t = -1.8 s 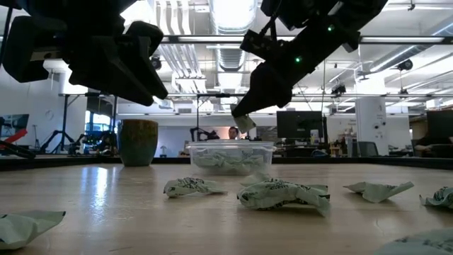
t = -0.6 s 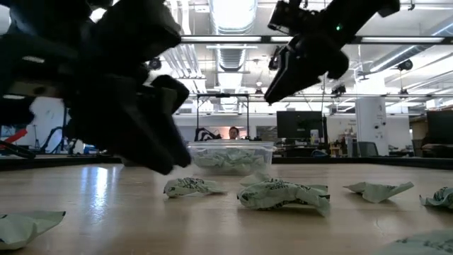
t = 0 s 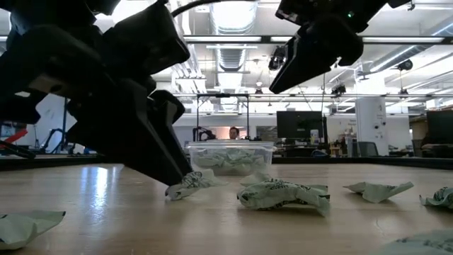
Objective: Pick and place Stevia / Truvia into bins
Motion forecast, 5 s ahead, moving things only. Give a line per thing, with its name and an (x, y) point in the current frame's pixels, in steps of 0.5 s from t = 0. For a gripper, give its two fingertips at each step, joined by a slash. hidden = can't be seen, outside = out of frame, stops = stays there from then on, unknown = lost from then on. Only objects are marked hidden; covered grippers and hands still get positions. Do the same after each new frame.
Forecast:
green sweetener packet: (194, 183) (192, 190) (203, 186) (203, 183) (212, 184) (218, 178) (213, 166) (207, 154) (212, 155) (217, 155) (221, 155)
robot's left gripper: (186, 173)/(177, 176) (180, 171)/(162, 169) (196, 164)/(172, 167) (209, 180)/(187, 197) (214, 186)/(196, 201) (208, 188)/(199, 196) (195, 174)/(193, 176) (190, 150)/(189, 151) (204, 101)/(204, 101) (211, 130)/(211, 131) (213, 114)/(214, 121)
robot's right gripper: (274, 92)/(272, 91) (277, 94)/(274, 93) (276, 94)/(275, 93) (277, 96)/(275, 95) (279, 98)/(277, 97) stops

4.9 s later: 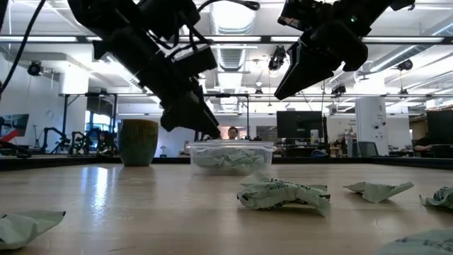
green sweetener packet: hidden hidden hidden hidden hidden hidden hidden (395, 114) (327, 109) (260, 105) (246, 138)
robot's left gripper: (213, 121)/(214, 128) (201, 75)/(200, 80) (196, 74)/(193, 78) (195, 75)/(193, 78) (193, 76)/(191, 80) (193, 76)/(191, 80) (193, 76)/(191, 80) (193, 77)/(190, 81) (190, 80)/(187, 84) (176, 95)/(171, 101) (166, 104)/(159, 108)
robot's right gripper: (279, 98)/(277, 97) (347, 122)/(343, 124) outside outside outside outside outside (375, 99)/(375, 99) (303, 100)/(303, 100) (253, 104)/(253, 104) (250, 116)/(250, 116)

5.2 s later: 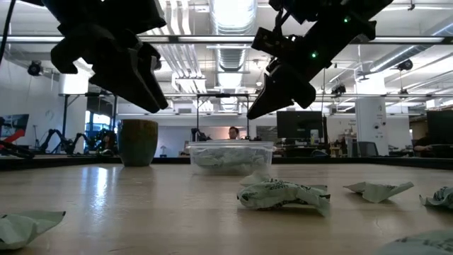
green sweetener packet: (24, 228) (24, 228) (24, 228) (24, 228) (24, 228) (19, 231) (8, 214) (61, 181) (113, 148) (156, 137) (191, 140)
robot's left gripper: (163, 104)/(156, 107) (139, 85)/(122, 78) (76, 47)/(5, 13) (24, 156)/outside (22, 195)/outside (9, 240)/outside outside (143, 136)/(142, 138) (183, 131)/(183, 132) (207, 119)/(207, 120) (219, 126)/(219, 127)
robot's right gripper: (249, 117)/(249, 116) (250, 118)/(249, 113) (253, 106)/(251, 102) (258, 107)/(256, 104) (258, 107)/(256, 104) (258, 108)/(257, 105) (259, 108)/(258, 105) (265, 114)/(264, 112) (280, 120)/(279, 120) (286, 119)/(284, 118) (287, 119)/(285, 119)

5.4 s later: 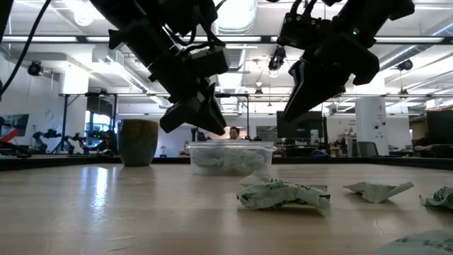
green sweetener packet: (219, 142) (218, 148) (217, 153) stops
green sweetener packet: (441, 198) (441, 198) (441, 198) (441, 198) (442, 197) (444, 196) (444, 184) (443, 154) (349, 105) (264, 84) (243, 105)
robot's left gripper: (219, 124)/(218, 129) (185, 102)/(182, 107) (148, 52)/(139, 53) (148, 50)/(141, 51) (148, 50)/(140, 51) (147, 52)/(140, 53) (145, 58)/(137, 59) (145, 60)/(137, 61) (146, 58)/(138, 59) (146, 60)/(139, 61) (144, 65)/(137, 65)
robot's right gripper: (287, 119)/(285, 119) (290, 122)/(289, 122) (363, 124)/(353, 127) outside outside/(425, 158) outside/(426, 202) outside/(435, 201) outside/(448, 186) (322, 84)/(321, 83) (267, 96)/(267, 95) (242, 112)/(242, 112)

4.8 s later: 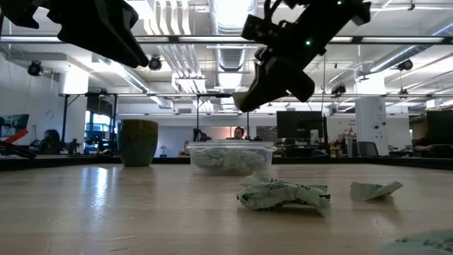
green sweetener packet: (242, 100) (246, 113) (244, 115) (248, 153) (249, 155) (249, 155) (249, 155) hidden (249, 155) stops
green sweetener packet: (281, 187) (281, 187) (281, 187) (281, 187) (281, 187) (281, 187) (281, 187) (281, 187) (281, 180) (280, 175) (280, 174)
robot's left gripper: (145, 62)/(138, 63) (145, 64)/(138, 65) (145, 64)/(138, 64) (150, 58)/(144, 57) (166, 78)/(158, 81) (201, 96)/(189, 99) (232, 124)/(221, 131) (254, 156)/(245, 163) (259, 175)/(252, 180) (253, 183)/(246, 189) (249, 187)/(248, 187)
robot's right gripper: (243, 109)/(243, 108) (246, 121)/(246, 121) (244, 124)/(244, 123) (248, 126)/(246, 121) (290, 94)/(286, 92) (325, 65)/(318, 68) (329, 59)/(322, 62) stops

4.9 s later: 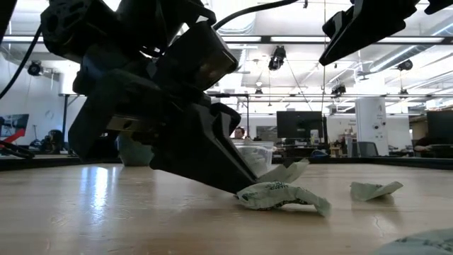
green sweetener packet: (280, 175) (277, 169) (253, 116) (248, 118) (237, 131) (237, 137) (239, 140) (242, 143) stops
robot's left gripper: (249, 186)/(248, 188) (250, 174)/(250, 174) (234, 121)/(234, 122) (231, 118)/(231, 118) (219, 131)/(219, 131) (218, 127)/(219, 133) (196, 75)/(195, 79) (168, 38)/(161, 37) (166, 37)/(159, 35) stops
robot's right gripper: (328, 61)/(323, 63) (328, 61)/(323, 63) (328, 63)/(324, 65) (328, 63)/(324, 65) (328, 63)/(324, 65) (330, 67)/(326, 69) (354, 54)/(345, 59) (402, 68)/(387, 74) (410, 155)/(392, 156) (415, 157)/(362, 157) (402, 178)/(346, 172)

